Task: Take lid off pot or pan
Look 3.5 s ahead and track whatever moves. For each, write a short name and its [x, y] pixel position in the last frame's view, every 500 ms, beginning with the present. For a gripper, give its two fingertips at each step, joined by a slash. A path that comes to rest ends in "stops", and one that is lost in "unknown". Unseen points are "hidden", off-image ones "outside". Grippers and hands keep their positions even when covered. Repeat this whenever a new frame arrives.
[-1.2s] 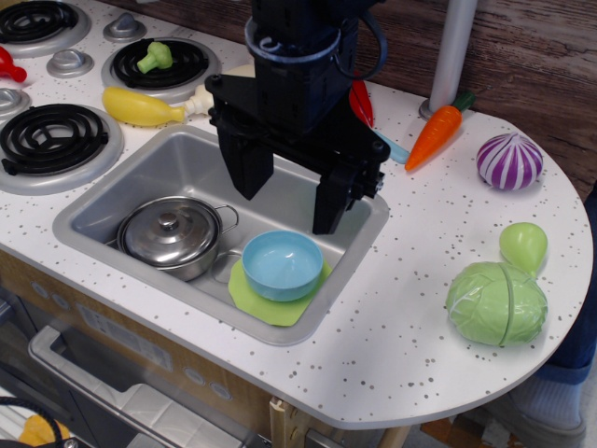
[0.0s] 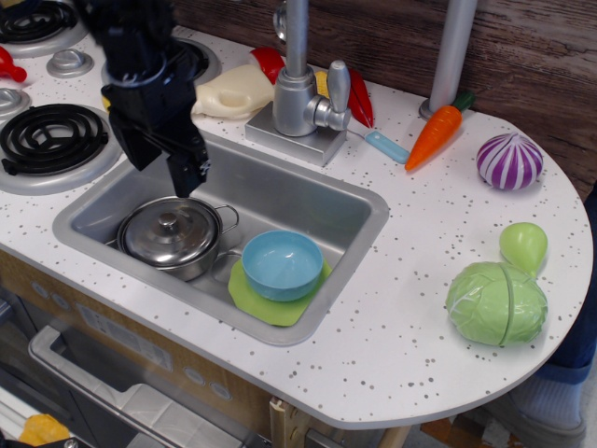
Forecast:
silver pot lid: [170, 231] [170, 231] [170, 231] [167, 224] [152, 194] [121, 161] [77, 127] [82, 135]
black robot gripper: [142, 168]/[183, 195] [142, 206]/[174, 231] [154, 222]/[174, 238] [160, 224]/[171, 233] [146, 193]/[156, 200] [113, 159]/[122, 167] [67, 125]/[76, 132] [68, 121]/[58, 130]

